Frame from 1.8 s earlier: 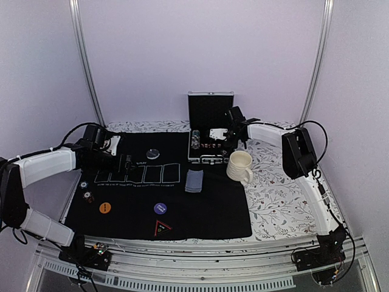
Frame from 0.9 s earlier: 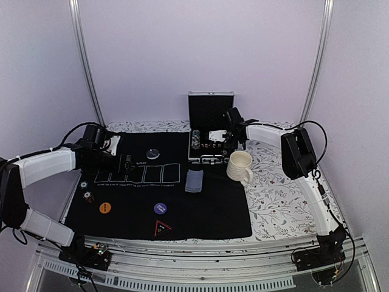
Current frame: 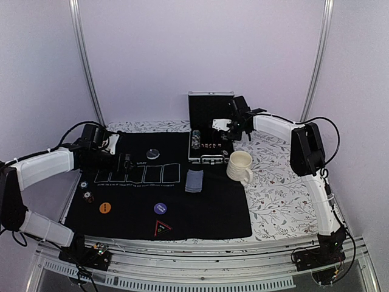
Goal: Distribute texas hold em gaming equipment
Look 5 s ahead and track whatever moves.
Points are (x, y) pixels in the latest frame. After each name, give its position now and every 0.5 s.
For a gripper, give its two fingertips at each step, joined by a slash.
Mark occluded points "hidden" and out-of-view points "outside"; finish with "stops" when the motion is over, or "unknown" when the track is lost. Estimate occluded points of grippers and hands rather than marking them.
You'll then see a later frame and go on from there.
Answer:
stack of green poker chips: (225, 137) (210, 108) (175, 160) (178, 207) (173, 198) (177, 205) (177, 206) (178, 205) (173, 210) stops
left gripper: (130, 172)/(134, 164) (129, 170)/(134, 162) (127, 167)/(131, 159) (129, 166)/(133, 159) (138, 171)/(143, 164) (144, 179)/(148, 171) (148, 187)/(154, 179) (153, 195)/(160, 187) (156, 198)/(163, 192) (155, 208)/(164, 201) (155, 223)/(166, 215)
right gripper: (226, 141)/(226, 134) (210, 112)/(209, 104) (175, 163)/(173, 156) (181, 209)/(175, 202) (176, 200)/(170, 194) (180, 206)/(174, 200) (180, 207)/(174, 201) (183, 205)/(176, 199) (186, 203)/(179, 197) (189, 198)/(182, 191) (193, 193)/(187, 187)

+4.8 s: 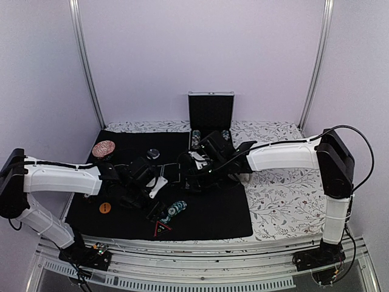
left gripper: (154, 222)/(165, 214) (157, 224)/(168, 216) (160, 226)/(170, 218) (164, 228)/(174, 220) (165, 230)/(175, 222) (165, 230)/(175, 222) (165, 229)/(174, 221) (169, 222)/(180, 214) (172, 216)/(185, 208) (167, 213)/(178, 206) (165, 215)/(175, 208)
right gripper: (191, 192)/(185, 185) (196, 196)/(189, 190) (199, 200)/(193, 195) (199, 200)/(193, 195) (200, 201)/(193, 195) (200, 201)/(194, 196) (201, 202)/(194, 196) (206, 198)/(198, 192) (211, 195)/(203, 188) stops

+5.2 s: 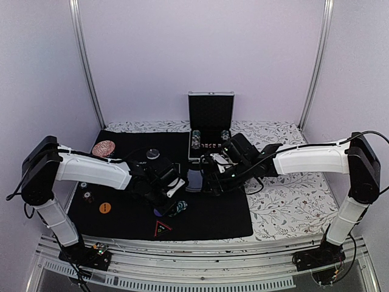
purple small blind button: (160, 210) hidden hidden hidden (168, 209) stops
left gripper: (165, 217)/(176, 209) (163, 218)/(175, 210) (161, 219)/(174, 212) (163, 219)/(176, 211) (169, 216)/(183, 208) (174, 213)/(188, 206) (178, 211)/(193, 204) (176, 207)/(190, 198) (166, 199)/(179, 189) (151, 191)/(160, 180) (141, 185)/(149, 174)
right gripper: (213, 195)/(205, 188) (214, 196)/(205, 188) (214, 196)/(205, 189) (215, 197)/(206, 189) (216, 197)/(206, 190) (217, 198)/(208, 190) (219, 198)/(210, 190) (221, 192)/(212, 184) (227, 182)/(219, 173) (238, 174)/(232, 166) (245, 173)/(239, 166)

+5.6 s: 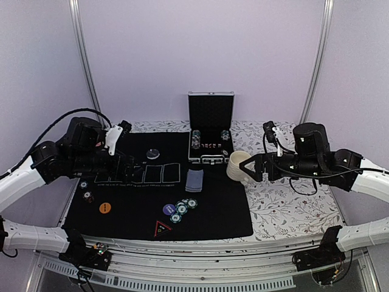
blue-backed playing card: (194, 179) (194, 179) (194, 179) (194, 179) (195, 180) (197, 180) (199, 181) (202, 182) (206, 185) stops
left gripper: (132, 181)/(141, 169) (145, 182)/(152, 170) (178, 185)/(181, 173) (189, 186)/(193, 175) (197, 188)/(201, 177) (200, 193)/(205, 182) (201, 195)/(207, 184) (200, 193)/(205, 182) (197, 190)/(201, 180) (186, 186)/(190, 177) (184, 188)/(188, 179)
right gripper: (244, 172)/(239, 165) (246, 174)/(241, 167) (236, 181)/(230, 174) (232, 186)/(225, 178) (229, 189)/(222, 181) (229, 190)/(221, 182) (229, 190)/(221, 182) (228, 190)/(220, 182) (226, 190)/(219, 181) (213, 186)/(207, 179) (210, 185)/(204, 179)

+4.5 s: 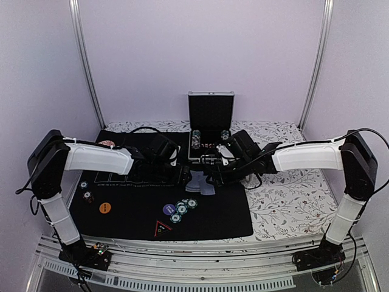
blue-backed playing card: (207, 185) (207, 185) (206, 185) (205, 186) (204, 184) (199, 172) (191, 166) (183, 167) (153, 168) (105, 171) (103, 185)
left gripper: (185, 186)/(189, 176) (184, 189)/(188, 179) (184, 190)/(188, 181) (184, 190)/(189, 181) (184, 187)/(189, 179) (181, 175)/(184, 168) (180, 168)/(181, 163) (177, 167)/(178, 163) (146, 168)/(147, 165) (100, 172)/(99, 169) (97, 187)/(97, 184)
right gripper: (212, 186)/(206, 179) (210, 185)/(204, 179) (208, 183)/(204, 178) (208, 180)/(205, 177) (209, 176)/(206, 173) (205, 165)/(203, 162) (197, 159)/(195, 156) (191, 160)/(188, 155) (196, 166)/(192, 157) (206, 172)/(199, 162) (209, 178)/(202, 168)

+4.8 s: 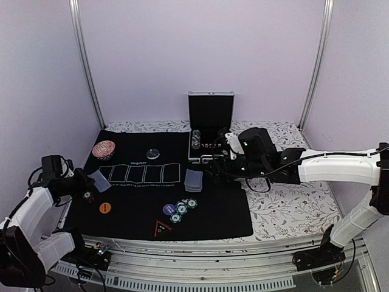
blue-backed playing card: (100, 181) (106, 191) (112, 199) stops
left gripper: (94, 182)/(94, 180) (101, 192)/(101, 189) (106, 200)/(107, 197) (102, 199)/(106, 193) (105, 172)/(108, 164) (157, 169)/(160, 158) (194, 181)/(198, 170) (199, 187)/(204, 176) (199, 188)/(205, 176) (199, 189)/(206, 176) (194, 193)/(203, 180)
right gripper: (210, 178)/(203, 167) (208, 178)/(201, 168) (207, 178)/(200, 169) (207, 179)/(199, 169) (208, 175)/(200, 165) (218, 172)/(210, 162) (226, 174)/(218, 163) (227, 174)/(219, 164) (228, 176)/(220, 166) (228, 178)/(220, 168) (233, 175)/(226, 165)

